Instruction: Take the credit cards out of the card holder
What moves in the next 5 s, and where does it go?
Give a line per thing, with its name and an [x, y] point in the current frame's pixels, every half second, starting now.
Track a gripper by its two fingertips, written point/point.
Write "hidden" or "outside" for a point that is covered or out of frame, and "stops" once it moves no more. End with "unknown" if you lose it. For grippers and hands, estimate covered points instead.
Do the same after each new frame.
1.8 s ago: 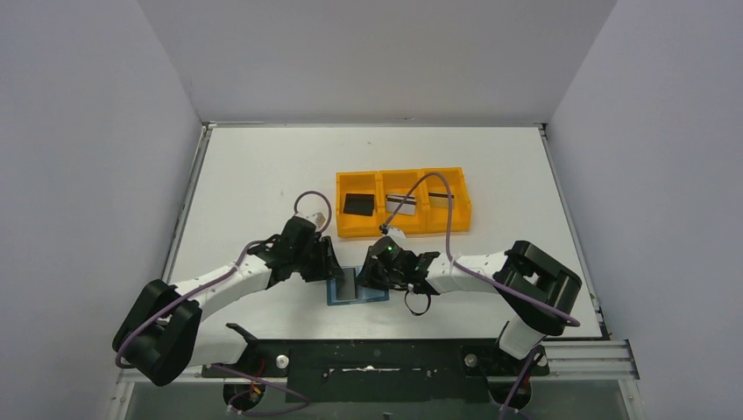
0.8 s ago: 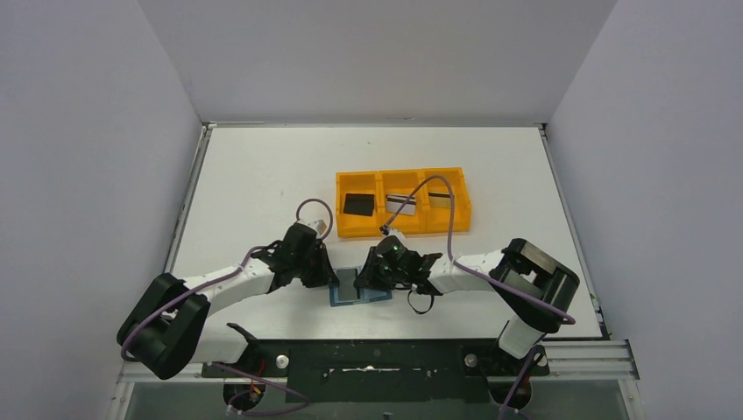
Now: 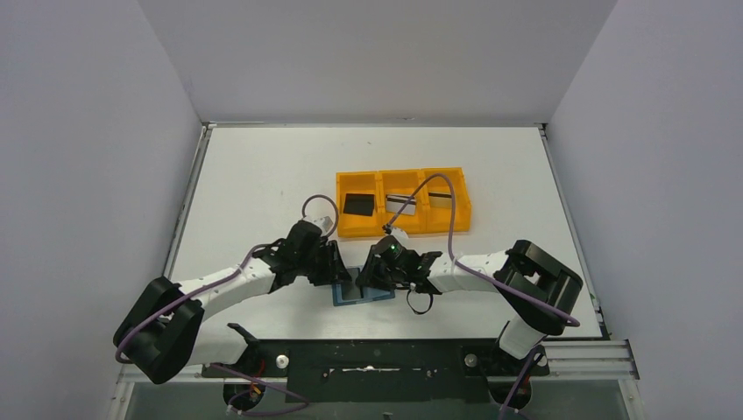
black credit card: [352, 284] [354, 283] [354, 283] [358, 282] [362, 283] [364, 284] [367, 284] [369, 284] stops
robot's left gripper: [344, 280]/[350, 279] [345, 285]/[347, 285] [346, 286]/[346, 286] [348, 285]/[348, 285] [348, 285]/[348, 285] [348, 276]/[351, 275] [360, 283]/[362, 283] stops
robot's right gripper: [357, 282]/[362, 283] [357, 281]/[364, 283] [363, 282]/[363, 282] [367, 283]/[367, 283] [372, 282]/[372, 282] [376, 284]/[376, 284] [377, 285]/[377, 285] [380, 284]/[380, 284] [373, 282]/[379, 285] [377, 283]/[377, 283] [382, 285]/[383, 286]

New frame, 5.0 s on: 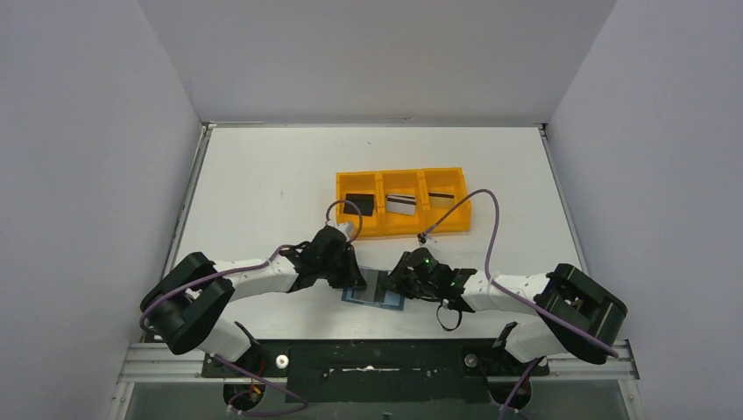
black credit card: [374, 287] [374, 287] [378, 285] [379, 286] [382, 284] [384, 284] [384, 284] [393, 273] [392, 246] [365, 216] hidden
robot's left gripper: [365, 285]/[365, 285] [366, 285]/[366, 285] [367, 286]/[367, 286] [372, 287]/[372, 287] [372, 287]/[372, 287] [374, 288]/[374, 288] [375, 288]/[375, 288] [363, 289]/[365, 289] [313, 259]/[328, 254] [283, 243]/[307, 238] [271, 234]/[300, 229]
robot's right gripper: [381, 285]/[384, 286] [381, 285]/[382, 286] [389, 285]/[389, 285] [386, 284]/[391, 288] [390, 285]/[390, 285] [392, 283]/[392, 284] [386, 284]/[387, 285] [395, 274]/[395, 274] [395, 248]/[395, 248] [370, 211]/[370, 211] [357, 201]/[357, 201]

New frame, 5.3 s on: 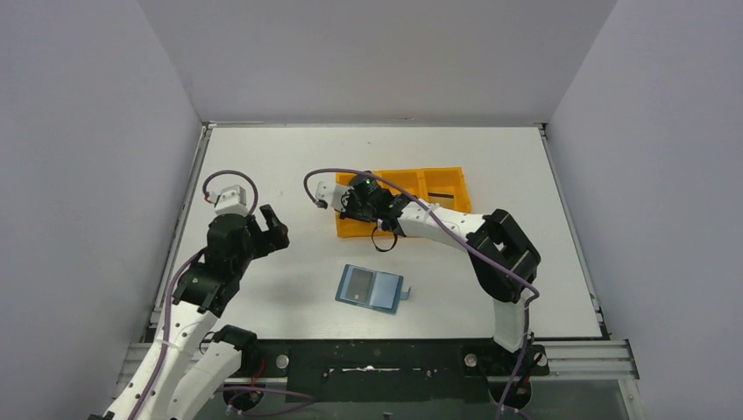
robot's left gripper: [254, 235]/[284, 227] [244, 237]/[275, 225] [245, 239]/[276, 227] [247, 240]/[278, 228] [249, 241]/[280, 229] [249, 241]/[280, 229] [250, 241]/[281, 230] [250, 241]/[281, 230] [252, 242]/[283, 231] [287, 253]/[311, 245] [280, 254]/[304, 243]
robot's right gripper: [354, 204]/[354, 204] [359, 201]/[359, 201] [361, 206]/[361, 201] [363, 197]/[366, 188] [359, 203]/[374, 199] [352, 268]/[368, 268] [345, 280]/[361, 279] [353, 283]/[358, 283] [352, 280]/[352, 280] [345, 278]/[350, 277] [344, 284]/[357, 283]

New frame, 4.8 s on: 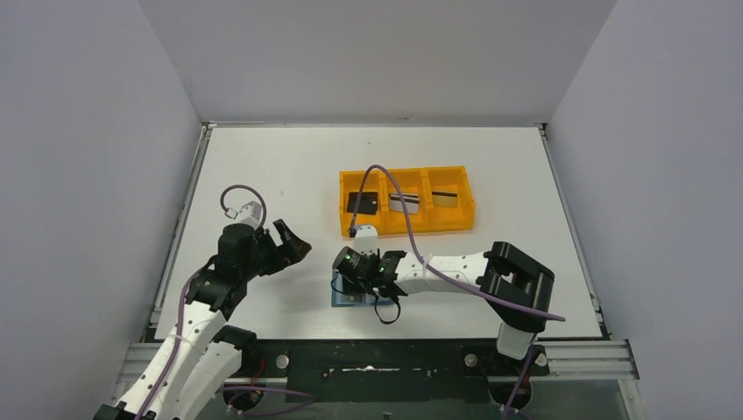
robot's left gripper: [286, 255]/[309, 246] [273, 253]/[297, 241] [274, 255]/[298, 242] [295, 257]/[315, 246] [322, 265]/[336, 256] [343, 277]/[353, 272] [352, 284]/[359, 281] [362, 283]/[368, 281] [374, 282]/[384, 279] [344, 263]/[355, 258] [331, 265]/[344, 258]
robot's right gripper: [347, 284]/[360, 283] [345, 285]/[355, 283] [351, 283]/[351, 283] [358, 282]/[358, 282] [358, 282]/[358, 282] [357, 281]/[357, 281] [358, 280]/[362, 281] [381, 262]/[390, 266] [394, 262]/[409, 269] [388, 266]/[399, 269] [368, 272]/[378, 274]

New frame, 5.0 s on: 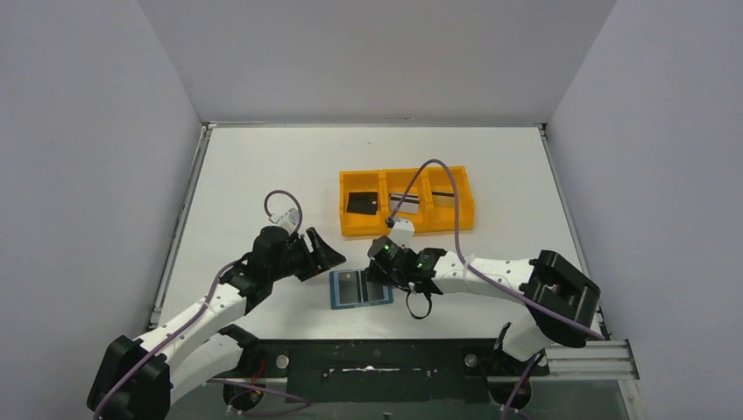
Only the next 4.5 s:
robot's left gripper: [331, 265]/[344, 258] [337, 269]/[349, 263] [353, 288]/[364, 285] [353, 284]/[363, 280] [355, 282]/[365, 279] [357, 282]/[364, 279] [359, 283]/[359, 283] [354, 285]/[354, 285] stops
robot's right gripper: [368, 274]/[378, 275] [382, 284]/[384, 284] [378, 282]/[378, 282] stops

